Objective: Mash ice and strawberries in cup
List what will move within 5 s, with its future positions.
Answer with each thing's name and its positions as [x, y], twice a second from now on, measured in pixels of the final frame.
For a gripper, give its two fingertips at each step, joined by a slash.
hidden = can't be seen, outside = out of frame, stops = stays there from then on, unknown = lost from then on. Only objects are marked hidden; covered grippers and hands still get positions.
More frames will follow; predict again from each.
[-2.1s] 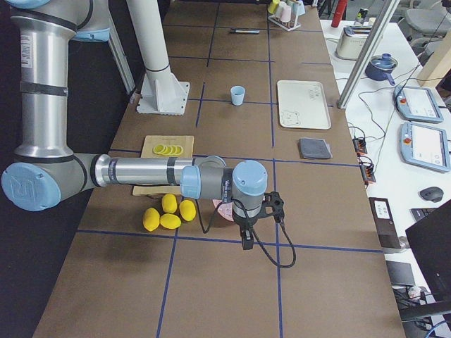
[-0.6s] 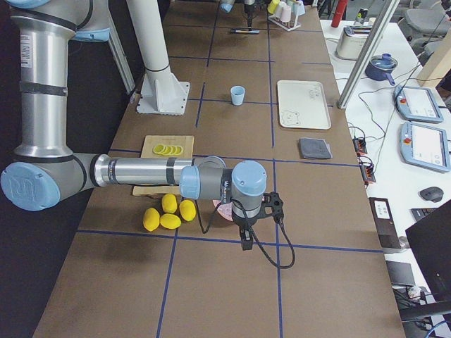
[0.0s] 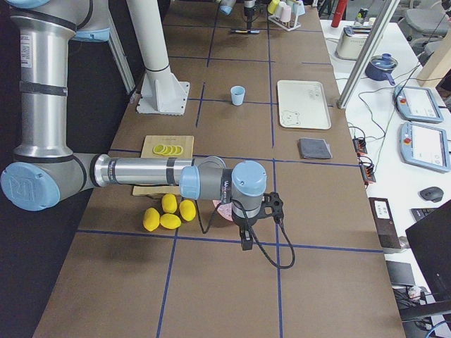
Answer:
metal muddler with black tip: [245, 31] [248, 30] [252, 30] [255, 31] [259, 40] [258, 46] [252, 50] [245, 54] [241, 62] [238, 69] [236, 75]
robot's left gripper: [250, 28]/[249, 34] [251, 32]/[250, 35] [253, 33]/[252, 35] [264, 32]/[262, 33] [271, 39]/[268, 40] [264, 46]/[259, 46] [254, 47]/[249, 48] [250, 48]/[244, 49] [244, 58]/[238, 58] [243, 64]/[238, 65] [240, 70]/[235, 71]

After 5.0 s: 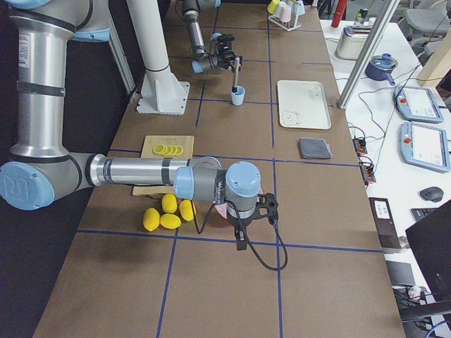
metal muddler with black tip: [236, 75] [234, 78] [234, 77] [237, 68] [240, 59] [244, 54] [248, 51] [253, 47] [261, 43] [262, 34] [259, 23]
robot's left gripper: [240, 70]/[235, 71] [237, 74]/[231, 75] [237, 74]/[232, 75] [242, 66]/[237, 67] [245, 54]/[240, 56] [247, 48]/[241, 50] [250, 49]/[245, 52] [262, 47]/[257, 51] [271, 40]/[268, 43] [273, 21]/[270, 25] [266, 14]/[265, 17]

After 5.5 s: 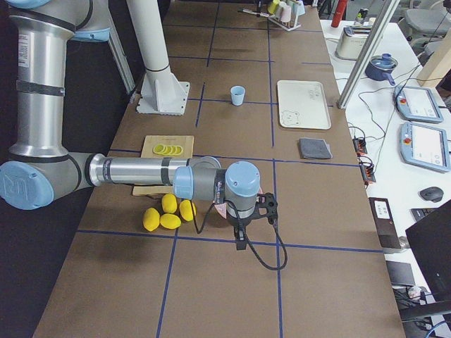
metal muddler with black tip: [256, 13] [253, 19] [251, 23] [250, 27] [249, 31] stops
robot's left gripper: [257, 16]/[257, 18] [257, 21]/[256, 23] [256, 25]/[256, 27] [255, 28]/[255, 31] [256, 25]/[255, 31] [259, 19]/[256, 25] outside/[257, 6] outside stops

